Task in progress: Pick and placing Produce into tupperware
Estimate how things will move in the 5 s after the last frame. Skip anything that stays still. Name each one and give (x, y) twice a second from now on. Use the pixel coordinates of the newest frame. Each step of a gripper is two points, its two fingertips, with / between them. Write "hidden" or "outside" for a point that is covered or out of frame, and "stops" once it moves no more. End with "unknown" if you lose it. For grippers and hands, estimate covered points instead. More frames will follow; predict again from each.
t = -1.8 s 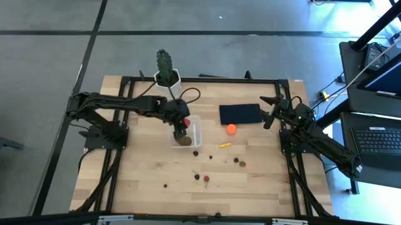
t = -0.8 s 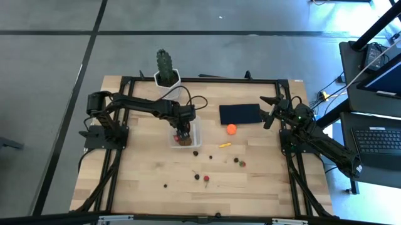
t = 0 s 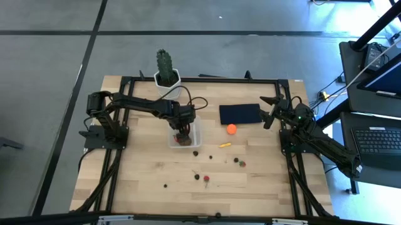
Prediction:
robot's left gripper: (182, 126)/(186, 135) (184, 124)/(185, 136) (181, 144)/(183, 157) (176, 169)/(175, 182) (171, 174)/(168, 187) (170, 176)/(169, 188) (167, 178)/(166, 191) stops

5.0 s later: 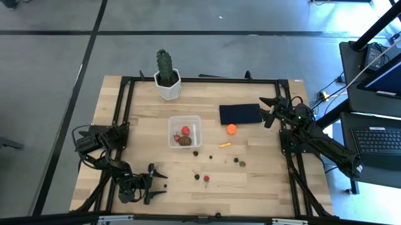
small dark blueberry: (165, 186) (165, 186) (165, 185) (165, 185) (171, 173) (180, 155) (189, 136) (189, 133) hidden hidden hidden
robot's left gripper: (167, 179)/(166, 192) (167, 181)/(166, 190) (167, 183)/(166, 188) (167, 184)/(166, 186) (169, 181)/(169, 183) (177, 168)/(177, 169) (189, 135)/(189, 136) (190, 130)/(191, 132) (190, 129)/(191, 132) (189, 128)/(191, 133) (193, 137)/(194, 148)

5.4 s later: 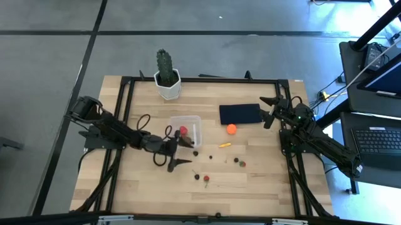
dark cherry: (197, 177) (197, 177) (197, 177) (197, 177) (197, 177) (197, 177) (197, 177) (194, 168) (189, 153) (186, 140) (186, 138)
robot's left gripper: (194, 148)/(192, 161) (196, 163)/(193, 176) (200, 174)/(196, 186) (199, 174)/(196, 184) (200, 173)/(197, 183) (200, 174)/(197, 182) (199, 175)/(198, 181) (199, 175)/(198, 180) (196, 168)/(195, 173) (184, 133)/(185, 137) (184, 124)/(185, 128)

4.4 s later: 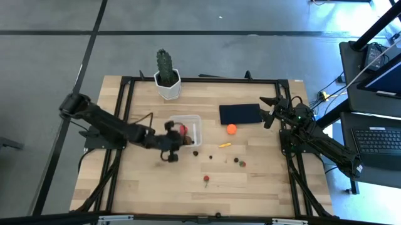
clear plastic container: (185, 131) (185, 131) (185, 131) (185, 131) (186, 132) (187, 135) (189, 136) (190, 134) (191, 131) (192, 130) (193, 129)
red strawberry: hidden hidden hidden hidden hidden hidden (180, 141) (181, 137) (181, 134) stops
round red fruit: (184, 129) (184, 129) (184, 129) (184, 129) (184, 130) (185, 132) (187, 133) (187, 131) (187, 129) (189, 127) (191, 124)
dark cherry: (185, 141) (186, 138) (186, 136) (186, 135) hidden hidden (195, 146) (195, 140) (195, 134) (197, 130) (199, 125)
robot's left gripper: (186, 139)/(187, 143) (184, 125)/(185, 129) (183, 123)/(186, 130) (188, 123)/(192, 134) (194, 143)/(193, 156) (199, 154)/(197, 166) (198, 165)/(195, 175) (194, 154)/(194, 164) (194, 154)/(195, 164) (198, 153)/(199, 164) (198, 152)/(199, 162)

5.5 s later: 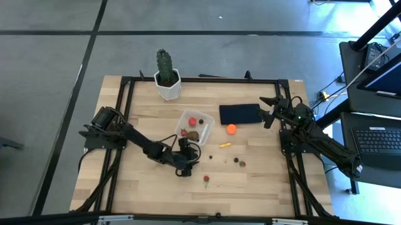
blackberry: (195, 156) (195, 156) (195, 156) (195, 156) (195, 156) (194, 152) hidden hidden hidden (188, 127) (188, 127)
robot's left gripper: (198, 151)/(199, 161) (197, 149)/(199, 159) (197, 150)/(199, 159) (197, 151)/(199, 159) (197, 153)/(198, 157) (196, 151)/(197, 155) (194, 126)/(195, 129) (193, 117)/(195, 121) (193, 117)/(196, 122) (188, 119)/(191, 127) (175, 128)/(176, 137)

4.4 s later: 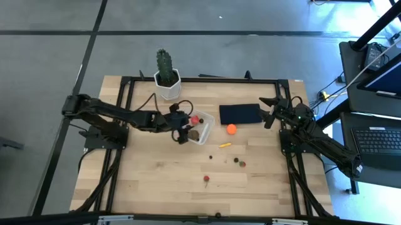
robot's left gripper: (191, 117)/(194, 126) (178, 128)/(179, 136) (170, 129)/(171, 138) stops
robot's right gripper: (255, 107)/(259, 98) (254, 110)/(258, 100) (255, 110)/(258, 100) (255, 108)/(258, 100) (256, 107)/(259, 99) (256, 109)/(258, 100) (257, 110)/(258, 100) (255, 109)/(258, 98) (236, 110)/(241, 101) (228, 125)/(235, 114) (227, 132)/(235, 122)

